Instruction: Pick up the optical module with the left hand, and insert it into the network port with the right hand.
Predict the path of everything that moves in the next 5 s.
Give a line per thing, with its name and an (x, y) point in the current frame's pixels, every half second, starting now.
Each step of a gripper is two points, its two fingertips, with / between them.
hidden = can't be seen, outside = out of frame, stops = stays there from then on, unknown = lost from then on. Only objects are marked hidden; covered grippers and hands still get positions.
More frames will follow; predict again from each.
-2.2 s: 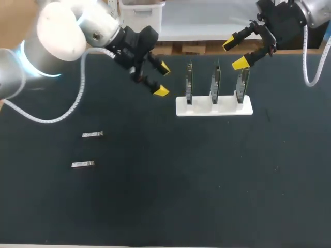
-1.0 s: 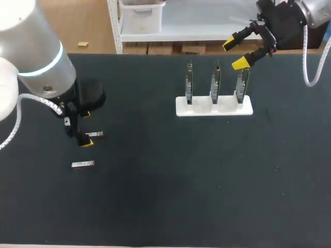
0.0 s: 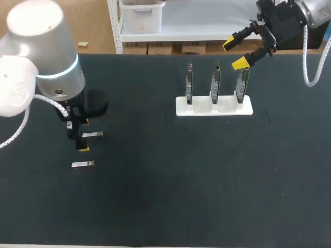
silver optical module: (93, 134) (93, 134) (93, 134) (93, 134) (95, 135) (108, 105) (124, 60) (157, 23) (191, 25) (212, 33) (221, 40)
robot's left gripper: (85, 124)/(85, 148) (87, 125)/(87, 149) (88, 126)/(87, 149) (88, 130)/(87, 146) (90, 135)/(90, 139) (102, 115)/(103, 119) (121, 61)/(122, 64) (155, 27)/(157, 30) (192, 29)/(192, 32) (212, 37)/(213, 41) (221, 43)/(221, 46)

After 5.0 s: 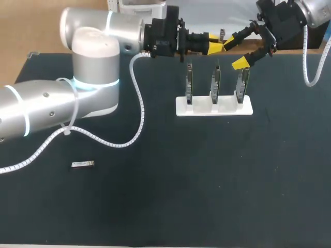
silver optical module: (221, 40) (223, 44) (222, 47) (221, 49) (221, 52) stops
robot's left gripper: (221, 43)/(221, 46) (223, 47)/(223, 50) (223, 52)/(223, 54) (222, 54)/(223, 57) (221, 56)/(222, 58) stops
robot's right gripper: (233, 66)/(224, 49) (233, 66)/(224, 49) (233, 66)/(224, 49) (233, 66)/(224, 49) (233, 66)/(224, 49) (233, 66)/(224, 49) (230, 58)/(224, 40) (229, 55)/(222, 37) (224, 56)/(218, 38) (221, 56)/(218, 38) (220, 53)/(218, 40)

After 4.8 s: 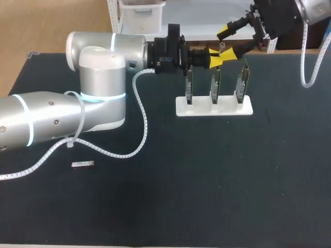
robot's left gripper: (221, 57)/(222, 60) (221, 57)/(222, 60) (221, 56)/(222, 61) (220, 50)/(223, 68) (216, 50)/(220, 71) (211, 57)/(215, 77) (212, 59)/(215, 79) (210, 64)/(213, 83) stops
robot's right gripper: (221, 56)/(218, 38) (220, 49)/(219, 45) stops

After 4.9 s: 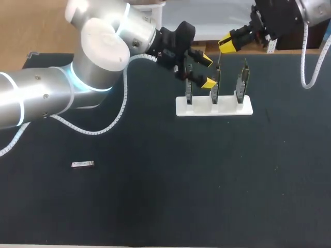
silver optical module: (220, 53) (220, 53) (219, 55) (218, 56) (217, 56) (217, 55) (217, 57) (217, 59) (217, 62) stops
robot's right gripper: (221, 49)/(220, 46) (220, 48)/(220, 45) (219, 51)/(218, 48) (218, 53)/(217, 50) (217, 52)/(217, 49) (217, 51)/(216, 48) (217, 54)/(216, 51) (217, 55)/(216, 52) (217, 58)/(216, 55) (217, 59)/(215, 53) (221, 57)/(216, 39)

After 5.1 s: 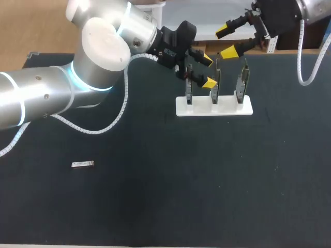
silver optical module: (218, 63) (218, 63) (218, 64) (217, 69) (217, 72) stops
robot's right gripper: (222, 54)/(217, 36) (218, 49)/(217, 44) (217, 50)/(217, 50) (217, 56)/(217, 56) (217, 60)/(217, 60) (216, 58)/(216, 58) (216, 60)/(216, 60) (215, 61)/(215, 60) (216, 61)/(216, 61) (216, 61)/(216, 61) (222, 46)/(222, 46)

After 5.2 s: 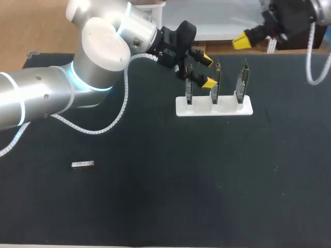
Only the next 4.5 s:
robot's left gripper: (211, 64)/(214, 84) (211, 64)/(214, 84) (211, 64)/(214, 84) (211, 64)/(214, 84) (211, 64)/(214, 84) (211, 64)/(214, 84) (211, 64)/(214, 84) (210, 62)/(213, 82) (194, 39)/(196, 62) (145, 54)/(146, 80)
robot's right gripper: (235, 45)/(235, 45) (258, 56)/(258, 56) (260, 57)/(260, 57) (259, 57)/(259, 57) (258, 57)/(258, 57) (259, 61)/(256, 54) (261, 66)/(254, 49) stops

